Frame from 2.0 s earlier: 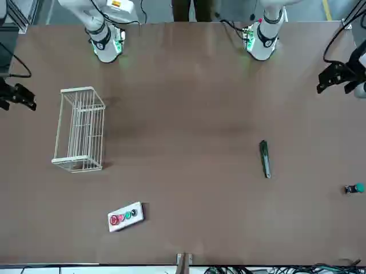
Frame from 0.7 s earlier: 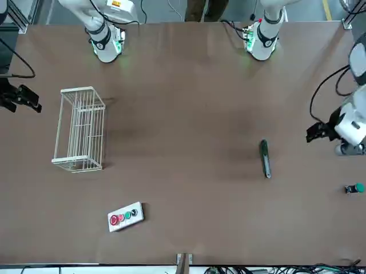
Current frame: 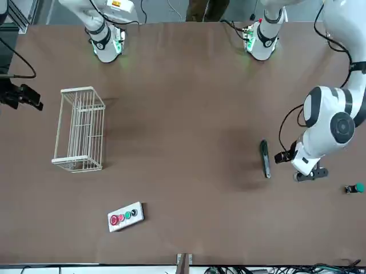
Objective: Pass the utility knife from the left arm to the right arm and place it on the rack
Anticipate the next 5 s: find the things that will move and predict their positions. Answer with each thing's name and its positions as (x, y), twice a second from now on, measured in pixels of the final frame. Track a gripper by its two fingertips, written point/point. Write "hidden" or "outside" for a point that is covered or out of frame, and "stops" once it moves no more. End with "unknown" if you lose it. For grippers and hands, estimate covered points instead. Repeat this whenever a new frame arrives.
green utility knife: (265, 159) (265, 159) (265, 159) (265, 159) (265, 159) (265, 159) (265, 159) (266, 159) (268, 162) (269, 159) (252, 155)
left gripper: (41, 110)/(43, 104) (42, 112)/(44, 106) (45, 113)/(47, 107) (41, 113)/(43, 108) (39, 113)/(42, 108) (40, 113)/(42, 107) (41, 112)/(43, 107) (41, 112)/(43, 107) (42, 112)/(45, 106) (49, 108)/(50, 102) (62, 108)/(67, 99)
right gripper: (274, 157)/(277, 163) (265, 162)/(267, 167) (260, 159)/(264, 166) (259, 160)/(265, 166) (259, 161)/(266, 166) (260, 162)/(266, 166) (261, 162)/(267, 166) (262, 163)/(268, 166) (264, 166)/(271, 168) (268, 168)/(274, 169) (253, 166)/(260, 167)

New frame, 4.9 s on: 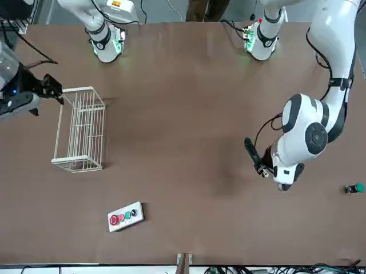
green utility knife: (256, 157) (238, 146) (214, 129) (198, 116) (190, 117) (187, 113) (186, 111) stops
left gripper: (62, 104)/(63, 99) (62, 120)/(83, 97) (88, 123)/(101, 123) (121, 117)/(133, 117) (147, 98)/(159, 99) (159, 111)/(169, 112) (164, 113)/(174, 115) (165, 112)/(174, 114) (165, 112)/(174, 113) stops
right gripper: (256, 168)/(263, 168) (242, 160)/(249, 160) (221, 144)/(228, 143) (206, 131)/(213, 130) (199, 130)/(207, 129) (196, 125)/(203, 124) (195, 124)/(202, 123) (195, 122)/(202, 121) stops

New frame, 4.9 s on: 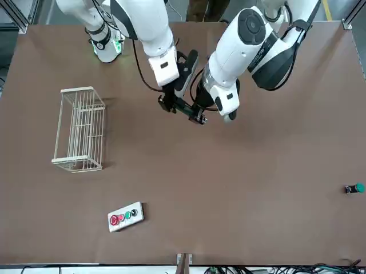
green utility knife: (186, 109) (186, 108) (185, 110) (183, 112) (156, 119) (113, 125) (80, 129) (73, 128) (73, 130) (77, 131) (78, 133)
left gripper: (166, 111)/(176, 112) (168, 112)/(176, 109) (166, 113)/(174, 111) (164, 115)/(172, 112) (139, 116)/(147, 112) (103, 117)/(111, 112) (73, 118)/(81, 114) (67, 117)/(75, 115) (68, 119)/(76, 116) (71, 120)/(79, 118) (74, 121)/(82, 119)
right gripper: (195, 121)/(202, 120) (195, 122)/(202, 122) (194, 125)/(202, 127) (193, 128)/(201, 132) (234, 137)/(245, 143) (271, 139)/(282, 146) (293, 134)/(303, 141) (306, 120)/(313, 127) (312, 104)/(315, 110) (311, 86)/(313, 92) (311, 86)/(313, 92)

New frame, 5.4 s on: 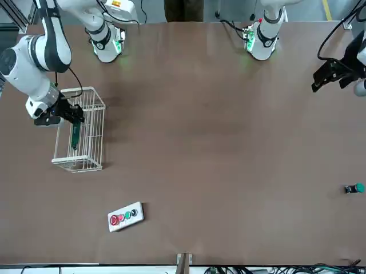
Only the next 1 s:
left gripper: (75, 123)/(83, 120) (69, 119)/(75, 115) (59, 112)/(62, 107)

